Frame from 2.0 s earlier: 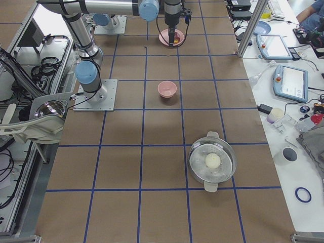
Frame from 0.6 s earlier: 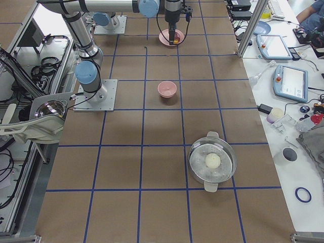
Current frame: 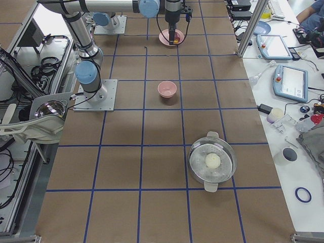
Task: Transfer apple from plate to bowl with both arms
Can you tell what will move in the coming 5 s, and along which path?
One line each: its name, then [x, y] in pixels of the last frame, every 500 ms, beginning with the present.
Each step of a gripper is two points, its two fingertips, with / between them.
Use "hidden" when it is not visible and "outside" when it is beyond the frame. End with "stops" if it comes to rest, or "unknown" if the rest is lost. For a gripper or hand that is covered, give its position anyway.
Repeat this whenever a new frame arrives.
small pink bowl: [167, 89] [167, 89] [167, 89] [167, 89] [167, 89] [167, 89] [167, 90] [167, 90] [167, 89] [166, 82] [165, 73]
left gripper: [172, 45]/[172, 42] [172, 46]/[172, 43] [173, 47]/[173, 44] [173, 53]/[174, 50] [175, 73]/[177, 70] [175, 89]/[178, 86] [172, 94]/[175, 92] [169, 99]/[172, 98] [169, 98]/[171, 97] [168, 91]/[170, 90] [167, 81]/[169, 80]
right gripper: outside outside outside outside outside outside outside [179, 30]/[177, 26] [179, 35]/[177, 31] stops

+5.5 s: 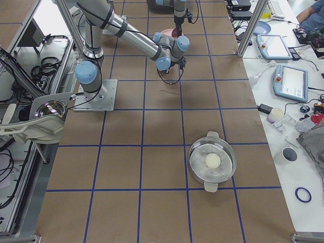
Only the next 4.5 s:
red-yellow apple: [176, 34] hidden hidden hidden hidden hidden [164, 63] stops
left gripper: [166, 72]/[168, 71] [170, 70]/[173, 69] [175, 71]/[177, 69] [179, 76]/[181, 74] [184, 82]/[186, 79] [185, 83]/[186, 80] [185, 83]/[186, 80] [183, 76]/[184, 73] [179, 63]/[179, 60] [175, 51]/[175, 48]
right gripper: [179, 36]/[177, 32] [178, 33]/[176, 29] [176, 34]/[174, 30] [171, 42]/[169, 38] [166, 50]/[164, 46] [165, 55]/[163, 51] [165, 58]/[163, 54] outside outside outside

